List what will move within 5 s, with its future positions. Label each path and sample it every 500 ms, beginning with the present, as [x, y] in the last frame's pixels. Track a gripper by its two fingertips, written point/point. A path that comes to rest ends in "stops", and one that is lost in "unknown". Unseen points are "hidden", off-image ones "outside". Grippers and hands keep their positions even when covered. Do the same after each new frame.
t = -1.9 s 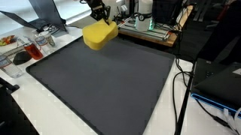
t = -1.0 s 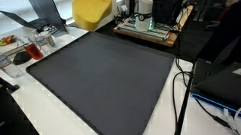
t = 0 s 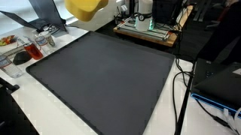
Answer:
yellow sponge: [86, 3] [89, 5] [111, 27] [123, 36] [138, 43] [142, 45] stops
gripper: outside outside outside outside outside outside [94, 2]/[107, 7] [99, 4]/[112, 9] [106, 8]/[118, 13] [112, 11]/[122, 15] [119, 10]/[128, 16]

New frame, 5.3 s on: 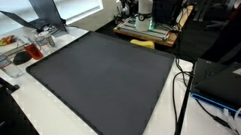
gripper: [124, 8]/[132, 16] [136, 5]/[145, 14] [139, 5]/[148, 14] [144, 6]/[152, 17] [153, 11]/[162, 22] [160, 16]/[169, 26] [156, 16]/[166, 25] [136, 17]/[147, 23] [117, 16]/[125, 21] [115, 15]/[122, 20] [113, 19]/[119, 22]

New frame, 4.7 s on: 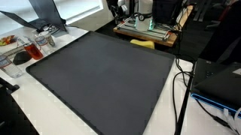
gripper: [115, 16]/[121, 20] [112, 20]/[118, 23] [116, 24]/[121, 23] [119, 25]/[124, 24] [123, 26]/[129, 24] [123, 30]/[130, 27] [121, 32]/[128, 29] [125, 35]/[133, 31] [126, 39]/[134, 37] [125, 42]/[133, 41] [126, 42]/[134, 42]

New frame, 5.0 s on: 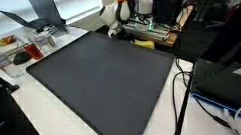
yellow sponge: [142, 45] [143, 46] [145, 46] [145, 46] [143, 41] [144, 31] [144, 21] [140, 19] [124, 21] [113, 25] [104, 29]
gripper: [126, 42]/[134, 42] [129, 43]/[136, 42] [133, 44]/[136, 43] [135, 43]/[135, 43] [133, 40]/[133, 40] [133, 27]/[133, 27] [132, 16]/[133, 16] [129, 12]/[129, 11] [116, 9]/[117, 9] [98, 6]/[99, 6] [89, 0]/outside

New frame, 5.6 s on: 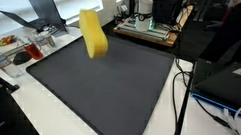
yellow sponge: [93, 34] [93, 44] [93, 47] stops
gripper: outside outside [92, 5]/[101, 5] [93, 7]/[102, 9] [88, 6]/[98, 10] [82, 8]/[93, 18] [84, 5]/[95, 19] [95, 22]/[108, 37] [81, 34]/[96, 45] [67, 35]/[79, 42] [59, 37]/[68, 39]

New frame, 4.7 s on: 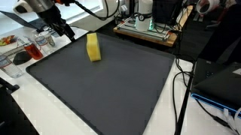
gripper: [63, 35]/[74, 41] [57, 37]/[66, 38] [60, 37]/[70, 37] [70, 31]/[78, 27] [70, 28]/[77, 22] [68, 20]/[75, 16] [77, 17]/[84, 15] [84, 12]/[91, 10] [93, 6]/[103, 4] [95, 6]/[105, 4] [103, 5]/[116, 6]

